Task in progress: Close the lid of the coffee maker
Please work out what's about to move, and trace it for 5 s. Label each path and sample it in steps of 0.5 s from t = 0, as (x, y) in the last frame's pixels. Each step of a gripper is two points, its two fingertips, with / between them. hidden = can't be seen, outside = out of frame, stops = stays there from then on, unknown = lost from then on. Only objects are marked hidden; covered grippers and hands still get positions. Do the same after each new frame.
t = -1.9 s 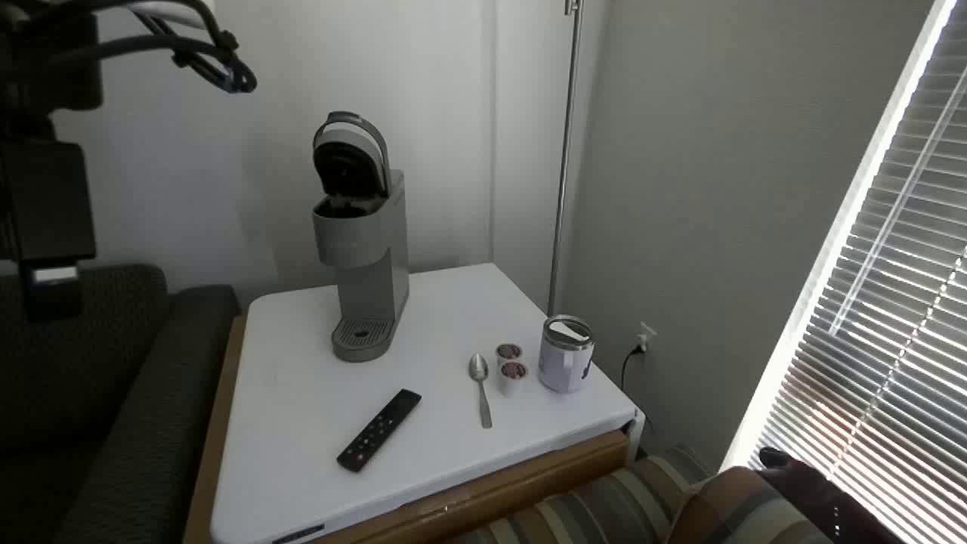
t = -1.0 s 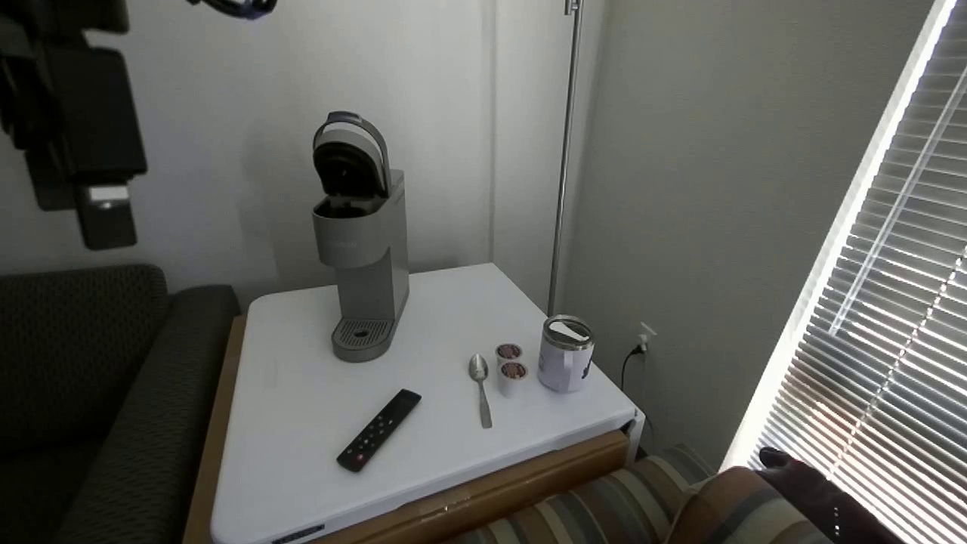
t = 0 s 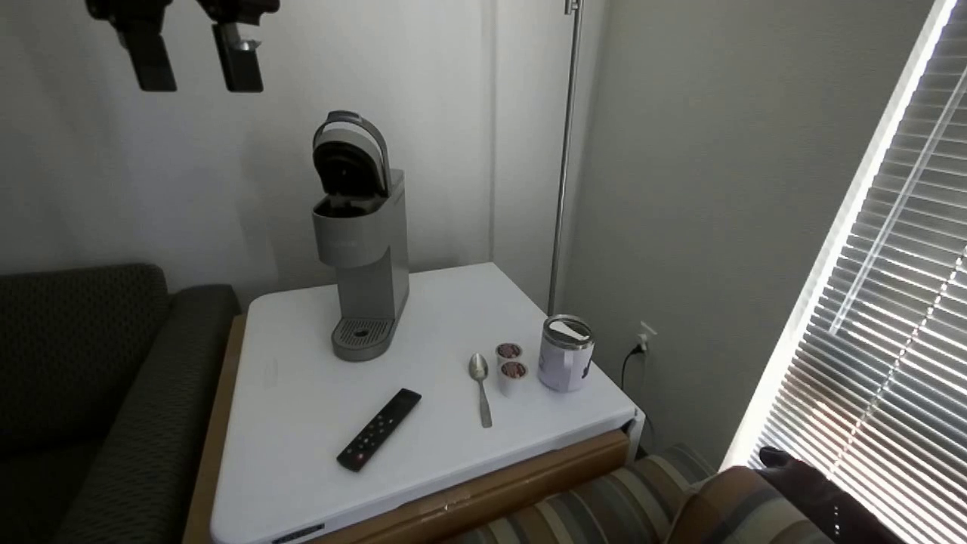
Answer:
gripper: (252, 90)/(168, 92) outside/(264, 17) outside/(308, 8) outside/(321, 13) outside/(333, 0) (400, 17)/(340, 30) (398, 49)/(343, 60) (377, 77)/(347, 82) (359, 94)/(358, 94) (351, 110)/(351, 110) (344, 116)/(344, 116)

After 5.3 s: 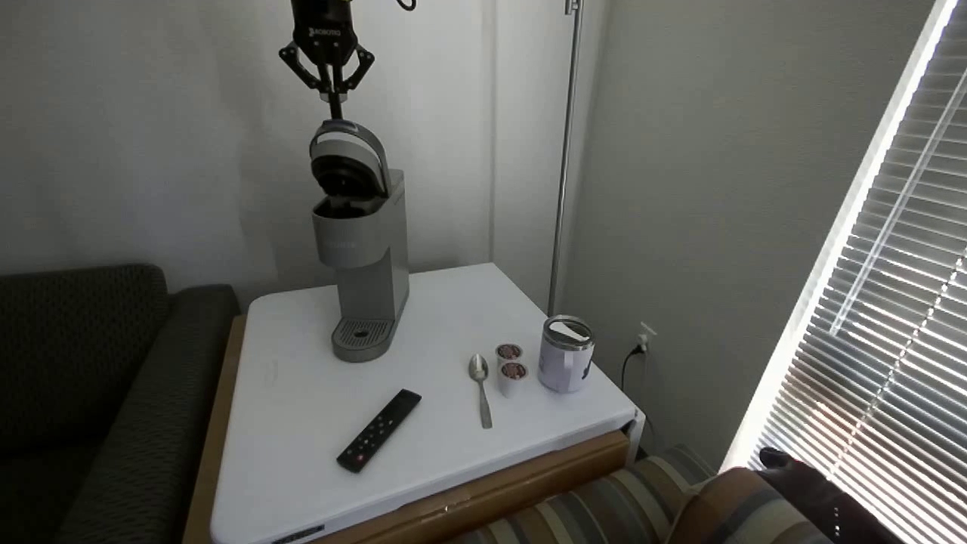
gray coffee maker lid: (348, 160) (348, 162) (348, 164) (348, 165) (348, 166) (348, 167) (347, 173) (346, 184) stops
gripper: (339, 119)/(339, 120) (335, 125)/(334, 125) (335, 127)/(335, 127) (334, 130)/(334, 130) (334, 130)/(333, 130) (333, 131)/(332, 131) (330, 140)/(329, 140) (322, 183)/(321, 183) (321, 190)/(320, 190) (319, 161)/(318, 161) (312, 151)/(311, 151)

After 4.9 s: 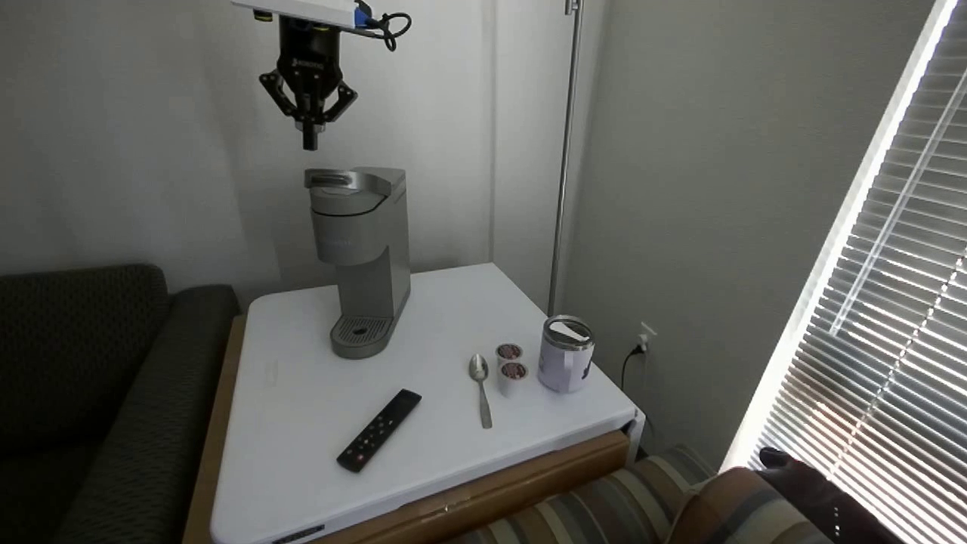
gripper: (313, 151)/(312, 151) (313, 164)/(313, 164) (315, 174)/(314, 174) (311, 177)/(310, 177) (304, 198)/(303, 198) (302, 198)/(302, 198) (302, 197)/(302, 197) (304, 196)/(304, 195) (317, 188)/(316, 188) (321, 185)/(320, 185) (324, 181)/(324, 181)

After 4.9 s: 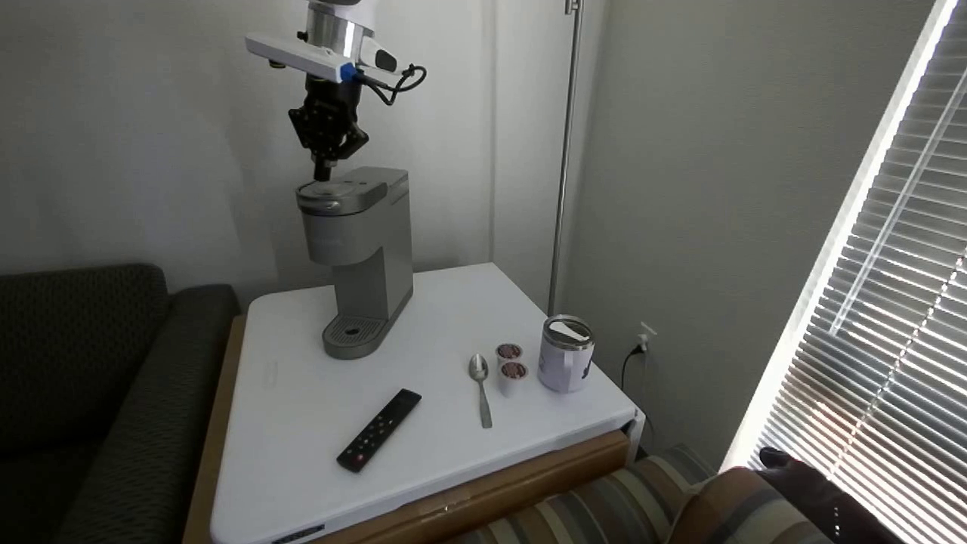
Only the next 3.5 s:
gripper: (323, 182)/(323, 182) (324, 182)/(323, 181) (333, 180)/(333, 180) (332, 184)/(332, 183) (332, 175)/(329, 171) (337, 159)/(323, 148) (338, 147)/(320, 134) (337, 147)/(318, 133)

